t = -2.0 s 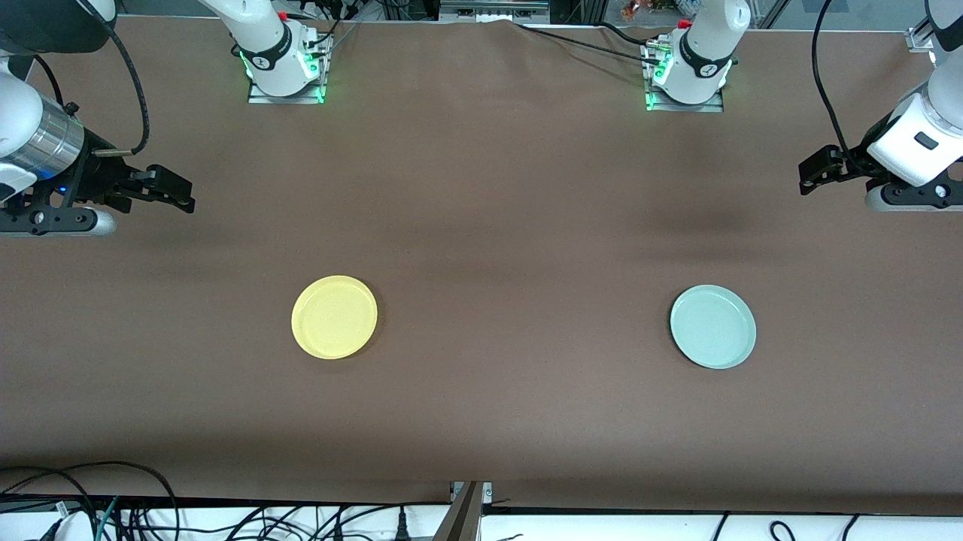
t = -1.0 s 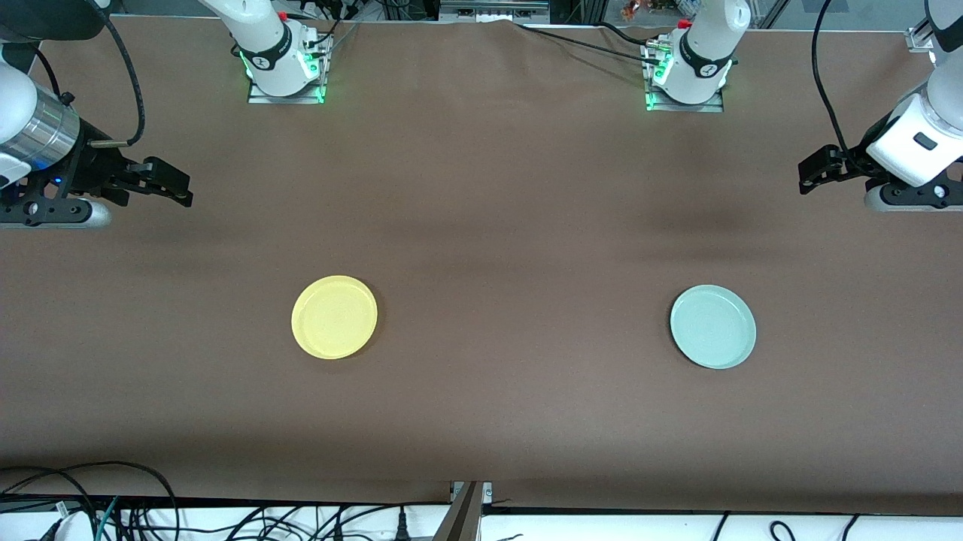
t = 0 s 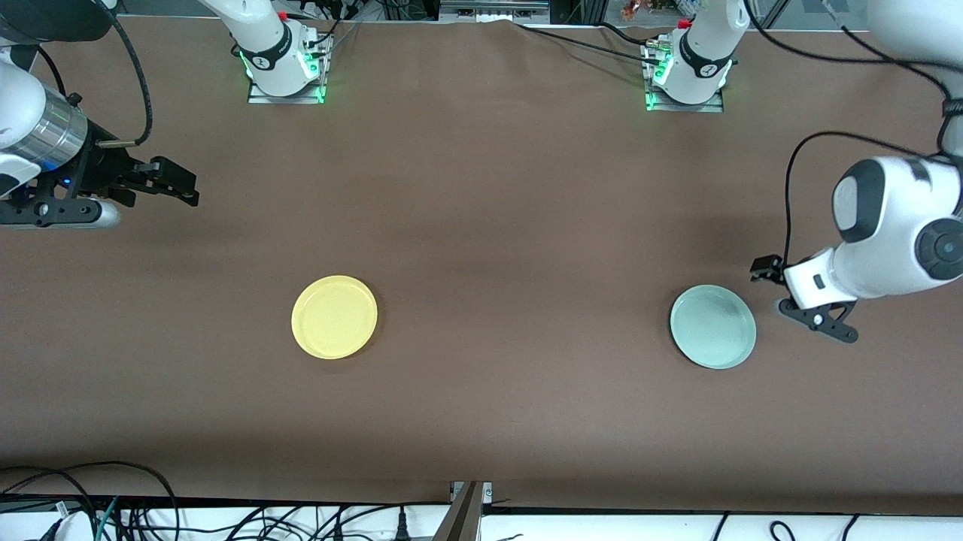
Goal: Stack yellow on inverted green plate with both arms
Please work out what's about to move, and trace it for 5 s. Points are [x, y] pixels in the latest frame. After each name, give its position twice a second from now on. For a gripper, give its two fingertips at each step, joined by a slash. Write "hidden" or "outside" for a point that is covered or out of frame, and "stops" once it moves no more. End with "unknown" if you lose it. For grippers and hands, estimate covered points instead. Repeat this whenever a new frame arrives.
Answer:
pale green plate: [713, 326] [713, 327] [713, 327] [711, 324] [702, 327] [675, 321] [635, 302] [595, 280] [572, 271] [560, 273] [560, 280]
robot's left gripper: [753, 280]/[796, 300] [738, 320]/[775, 343] [733, 332]/[756, 347] [742, 344]/[746, 347] [735, 354]/[736, 356] [712, 355]/[713, 356] [636, 315]/[636, 316] [596, 280]/[596, 280] [561, 265]/[567, 267] [512, 268]/[550, 276] [544, 310]/[592, 311]
robot's right gripper: [136, 201]/[194, 200] [145, 203]/[203, 197] [146, 205]/[204, 197] [146, 206]/[204, 198] [147, 206]/[205, 198] [147, 206]/[205, 198] [147, 206]/[205, 198] [148, 206]/[205, 198] [148, 206]/[206, 198] [155, 212]/[211, 204] [206, 261]/[255, 254]

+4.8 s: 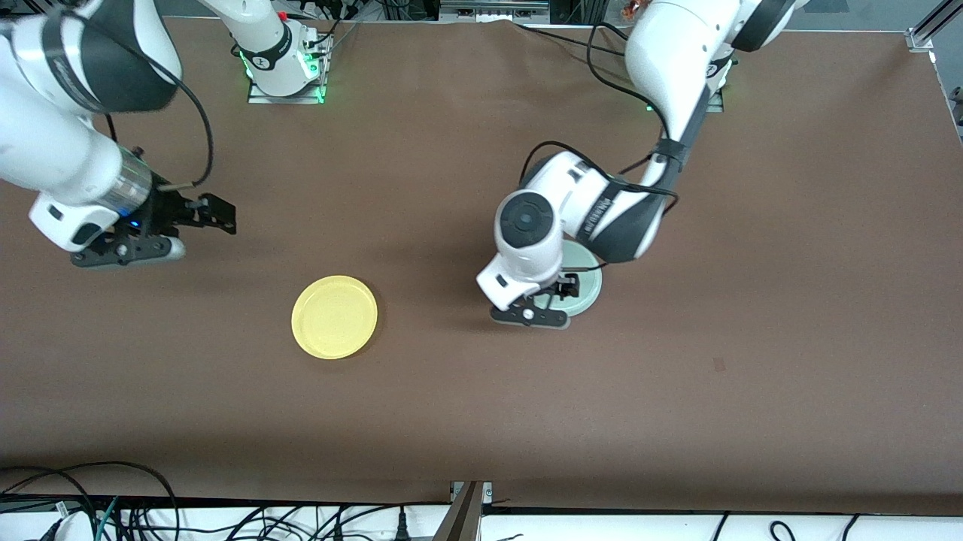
yellow plate: [334, 317] [334, 317] [334, 317] [331, 318] [356, 323] [433, 304] [516, 282] [558, 272] stops
robot's left gripper: [514, 289]/[559, 293] [626, 321]/[679, 320] [754, 280]/[814, 286] [807, 220]/[871, 223] [809, 200]/[871, 201] [805, 191]/[866, 192] stops
robot's right gripper: [179, 236]/[232, 230] [248, 300]/[291, 295] [271, 317]/[307, 313] [287, 318]/[303, 317] [309, 320]/[311, 320] [408, 301]/[409, 301] [507, 263]/[508, 263] [522, 259]/[523, 260] [505, 272]/[521, 276] [364, 284]/[407, 296] [213, 223]/[261, 234]

